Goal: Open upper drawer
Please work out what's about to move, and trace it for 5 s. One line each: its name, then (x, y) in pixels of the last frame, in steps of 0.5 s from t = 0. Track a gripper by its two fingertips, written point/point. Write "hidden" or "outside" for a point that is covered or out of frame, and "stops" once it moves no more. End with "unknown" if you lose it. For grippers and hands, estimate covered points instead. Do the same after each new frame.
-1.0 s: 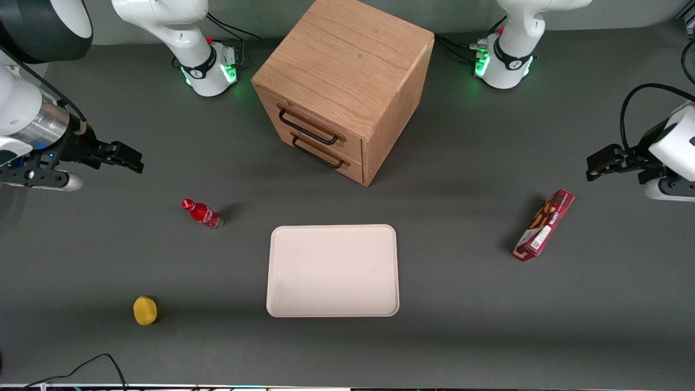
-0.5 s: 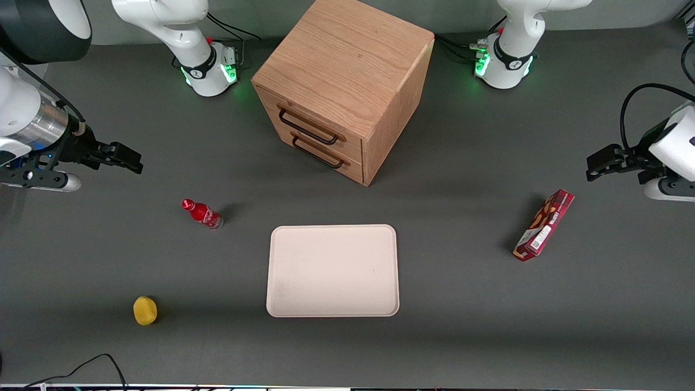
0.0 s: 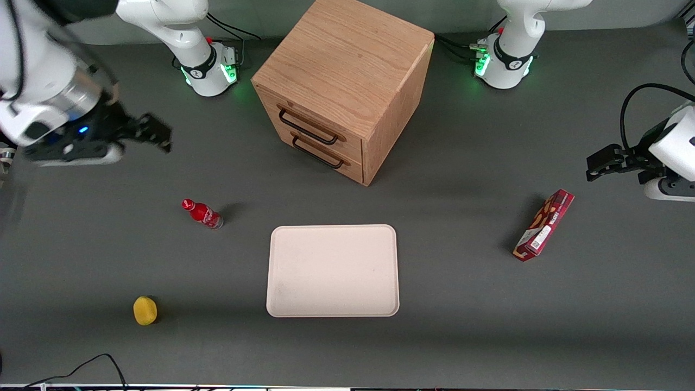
upper wooden drawer with black handle: (337, 84) (337, 84) (337, 84) (337, 84) (337, 84) (337, 84) (336, 85) (335, 87) (331, 93) (324, 104) (316, 116)
gripper: (126, 151)/(169, 149) (210, 111)/(249, 95) (260, 110)/(286, 77) (276, 143)/(295, 110) (284, 152)/(301, 122) (289, 154)/(306, 125) (292, 154)/(309, 126) (294, 159)/(310, 131) (288, 171)/(305, 144) (283, 184)/(300, 156) (276, 196)/(293, 168)

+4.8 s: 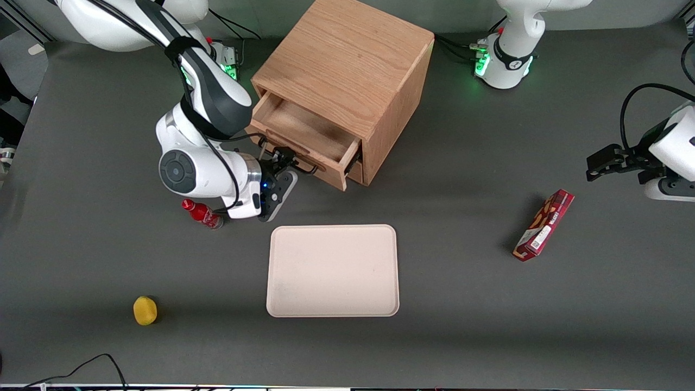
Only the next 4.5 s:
upper wooden drawer with black handle: (319, 111) (312, 121) (305, 132) (298, 142) (292, 150) (287, 157) stops
gripper: (279, 190)/(296, 163) (271, 200)/(288, 172) (259, 212)/(275, 184) (251, 219)/(266, 190) (243, 226)/(259, 198) (238, 233)/(253, 204) (228, 229)/(244, 198) (178, 181)/(212, 154) (112, 168)/(152, 162) (129, 160)/(166, 158)

